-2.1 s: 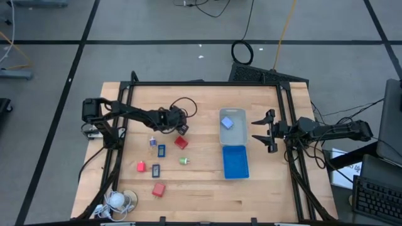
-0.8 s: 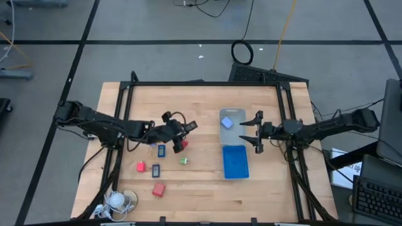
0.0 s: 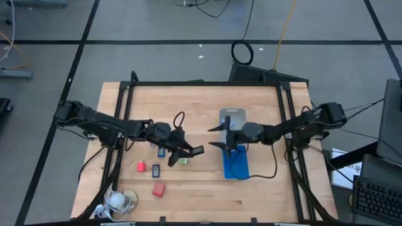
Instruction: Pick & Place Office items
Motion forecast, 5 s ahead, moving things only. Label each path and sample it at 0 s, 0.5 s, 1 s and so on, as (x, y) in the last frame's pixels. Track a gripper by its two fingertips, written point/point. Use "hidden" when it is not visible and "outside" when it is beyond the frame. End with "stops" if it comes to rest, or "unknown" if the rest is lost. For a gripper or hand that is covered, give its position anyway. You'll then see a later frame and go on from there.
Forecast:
small black rectangular device: (197, 151) (198, 145) (198, 146) (198, 146) (196, 146) (202, 144) (215, 143) (229, 150) (234, 154) (238, 159) (236, 159)
robot's left gripper: (194, 150)/(193, 155) (194, 145)/(194, 150) (194, 145)/(194, 150) (195, 144)/(194, 150) (191, 139)/(190, 146) (174, 127)/(173, 135) (163, 121)/(163, 128) (158, 118)/(160, 125) stops
robot's right gripper: (208, 143)/(207, 132) (200, 148)/(199, 137) (200, 148)/(199, 142) (200, 149)/(199, 145) (200, 148)/(199, 145) (206, 145)/(205, 143) (219, 142)/(219, 139) (234, 152)/(233, 149) (238, 156)/(237, 154) (243, 160)/(242, 158) (243, 158)/(242, 156)

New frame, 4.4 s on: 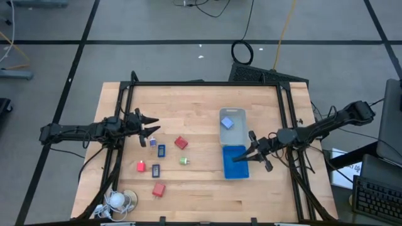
robot's right gripper: (242, 160)/(241, 158) (243, 158)/(242, 156) (237, 157)/(237, 155) (234, 158)/(234, 155) (234, 158)/(234, 155) (234, 158)/(234, 155) (233, 156)/(233, 153) (242, 142)/(241, 138) (246, 129)/(246, 125) (255, 127)/(255, 123) (259, 128)/(259, 124)

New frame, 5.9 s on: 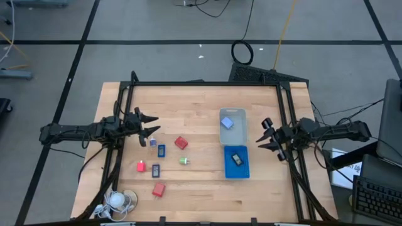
robot's left gripper: (159, 119)/(161, 126) (159, 119)/(161, 126) (158, 116)/(160, 124) (161, 126)/(160, 132) (153, 137)/(159, 141) (158, 137)/(164, 141) (170, 136)/(175, 142) (174, 133)/(174, 142) (181, 135)/(181, 143) (187, 139)/(186, 147) (178, 141)/(179, 148)

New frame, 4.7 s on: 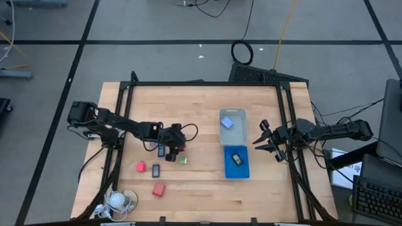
red charger plug: (180, 143) hidden hidden (167, 144) (168, 146) (168, 146) (169, 146) (169, 146) (170, 146) (176, 141) (183, 135)
robot's left gripper: (186, 142)/(184, 150) (176, 141)/(178, 148) (171, 139)/(175, 145) (164, 140)/(171, 147) (163, 142)/(168, 152) (166, 141)/(168, 151) (164, 142)/(166, 151) (167, 142)/(168, 151) (167, 142)/(168, 150) (173, 135)/(174, 142) (184, 131)/(185, 140)
robot's right gripper: (254, 149)/(253, 145) (254, 149)/(253, 145) (254, 149)/(253, 145) (254, 149)/(253, 145) (254, 149)/(253, 145) (254, 149)/(253, 145) (254, 149)/(252, 145) (254, 149)/(253, 145) (254, 149)/(253, 145) (252, 144)/(251, 140) (247, 139)/(246, 136)

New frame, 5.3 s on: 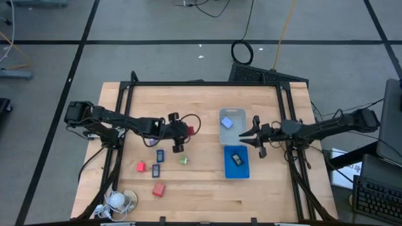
red charger plug: (188, 131) (192, 138) (190, 148) (188, 151) (188, 152) (189, 154) (191, 154) (200, 146) (210, 138) (217, 130) (222, 122)
robot's left gripper: (188, 128)/(189, 136) (191, 134)/(191, 142) (191, 150)/(188, 155) (188, 154)/(186, 159) (188, 153)/(186, 159) (189, 152)/(186, 159) (191, 141)/(186, 150) (174, 116)/(175, 130) (153, 110)/(159, 123) (156, 117)/(160, 132) (159, 121)/(162, 135)
robot's right gripper: (239, 139)/(238, 136) (220, 135)/(220, 131) (204, 141)/(203, 131) (194, 156)/(191, 144) (189, 158)/(186, 148) (190, 157)/(188, 152) (192, 160)/(189, 155) (198, 155)/(196, 150) (211, 142)/(210, 137) (221, 129)/(220, 124) (222, 124)/(222, 119)

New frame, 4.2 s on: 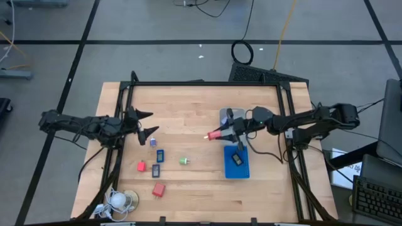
red charger plug: (214, 135) (219, 127) (223, 124) (228, 128) (234, 130) (232, 133) (231, 135) (231, 136) (232, 138) stops
robot's left gripper: (154, 115)/(159, 127) (158, 120)/(162, 134) stops
robot's right gripper: (216, 137)/(214, 132) (222, 126)/(221, 121) (223, 126)/(223, 122) (229, 130)/(228, 126) (235, 133)/(234, 129) (231, 136)/(232, 131) (230, 137)/(230, 133) stops

